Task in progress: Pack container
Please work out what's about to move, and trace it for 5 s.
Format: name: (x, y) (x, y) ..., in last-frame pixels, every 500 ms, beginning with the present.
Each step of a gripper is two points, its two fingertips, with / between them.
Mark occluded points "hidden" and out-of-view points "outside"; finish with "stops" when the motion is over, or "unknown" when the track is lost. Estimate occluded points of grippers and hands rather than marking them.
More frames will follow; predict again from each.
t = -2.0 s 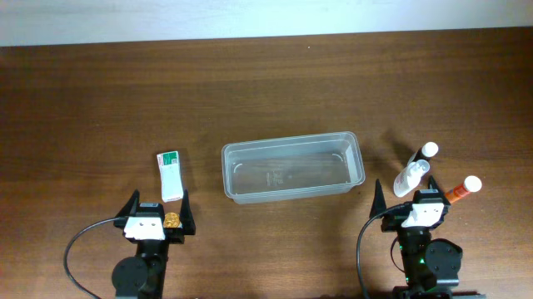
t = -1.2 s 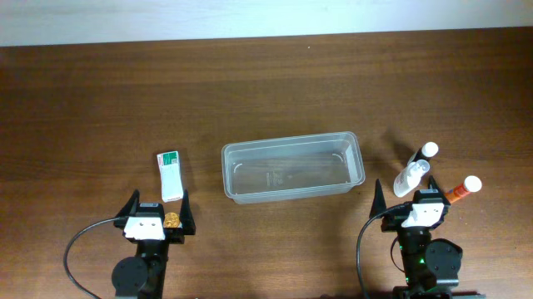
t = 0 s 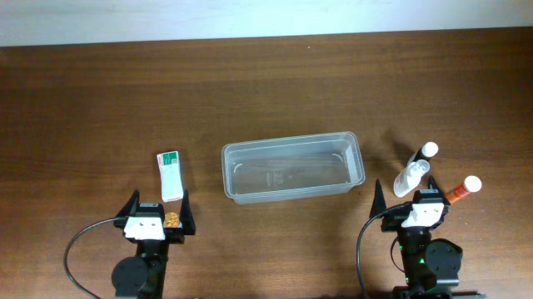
white spray bottle: (411, 179) (411, 179) (411, 179) (411, 179) (411, 179) (411, 179) (411, 179) (411, 179) (411, 179) (402, 171) (368, 149)
robot's left gripper: (139, 191)/(184, 191) (139, 190)/(184, 191) (141, 191)/(187, 194) (137, 177)/(184, 177) (144, 174)/(189, 173) stops
robot's right gripper: (379, 181)/(424, 179) (379, 181)/(424, 179) (381, 182)/(425, 181) (398, 155)/(448, 158) (400, 151)/(443, 165) (391, 160)/(426, 173) (404, 163)/(425, 171) (412, 165)/(422, 169) (413, 166)/(421, 169) (410, 150)/(418, 152) (367, 132)/(376, 132)

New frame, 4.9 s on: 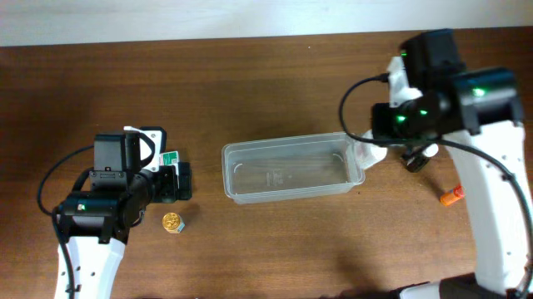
white spray bottle: (373, 149) (350, 151) (345, 153) (341, 154) stops
dark bottle with white cap: (421, 158) (421, 158) (421, 158) (421, 158) (421, 158) (421, 158) (422, 161) hidden hidden hidden (346, 174)
robot's right gripper: (374, 134)/(384, 134) (348, 137)/(355, 137) (338, 142)/(358, 142) (383, 105)/(424, 114) (414, 139)/(449, 156) (416, 151)/(430, 158) (420, 157)/(425, 160) (405, 146)/(412, 147) (355, 159)/(361, 159) (342, 177)/(356, 176) (352, 160)/(375, 160)

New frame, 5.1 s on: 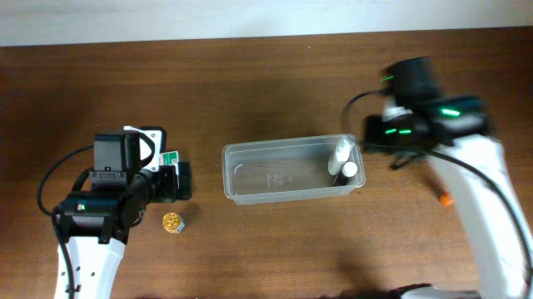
orange tube with white cap: (461, 191) (461, 191) (461, 191) (461, 191) (447, 175) (369, 148) (344, 144) (335, 146) (327, 148) stops
robot's right gripper: (367, 141)/(396, 144) (461, 157)/(495, 184) (447, 182)/(469, 201) (455, 188)/(461, 193) (447, 179)/(454, 184) (371, 154)/(380, 153) (329, 142)/(337, 141) (325, 149)/(332, 148) (321, 150)/(336, 148) (311, 142)/(332, 137) (415, 113)/(464, 124)

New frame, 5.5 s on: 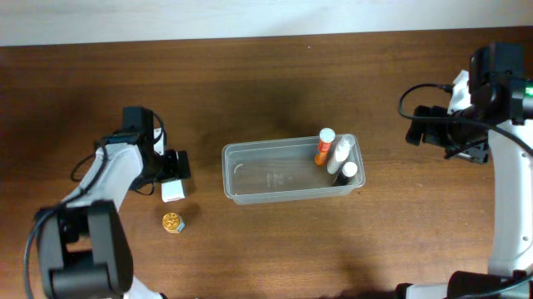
white and green box: (170, 176) (168, 164) (171, 121) hidden (269, 173) stops
robot's left gripper: (150, 180)/(187, 172) (165, 179)/(174, 177) (184, 111)/(195, 111) (265, 151)/(272, 160) (248, 149)/(270, 173) (126, 165)/(174, 155) (147, 223)/(185, 206) (161, 237)/(190, 223) (169, 236)/(182, 230) (189, 152)/(205, 148) (253, 174)/(268, 176)

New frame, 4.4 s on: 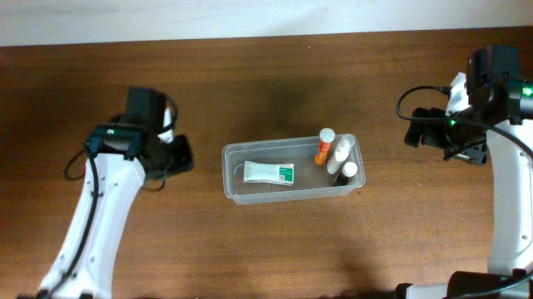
robot's left gripper: (174, 168)/(189, 163) (246, 168)/(262, 170) (252, 187)/(269, 190) (233, 154)/(259, 158) (119, 132)/(166, 117) (105, 154)/(160, 143) (111, 236)/(162, 226) (112, 240)/(162, 230) stops
robot's right gripper: (407, 140)/(449, 152) (407, 140)/(449, 152) (407, 140)/(449, 152) (406, 138)/(449, 150) (386, 124)/(430, 127) (405, 137)/(456, 140) (396, 203)/(443, 206) (395, 202)/(443, 205) (373, 188)/(417, 183) (373, 182)/(415, 179) (373, 182)/(415, 179)

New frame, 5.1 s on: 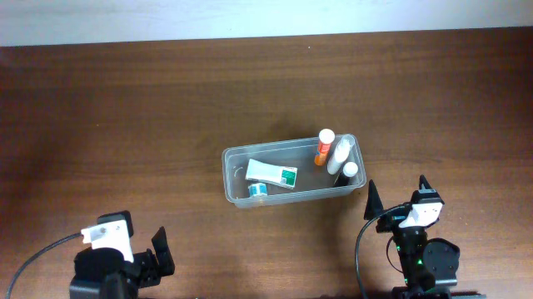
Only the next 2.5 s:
robot's left gripper: (112, 241)/(163, 231) (108, 242)/(159, 231) (126, 200)/(170, 191) (134, 194)/(177, 187) stops

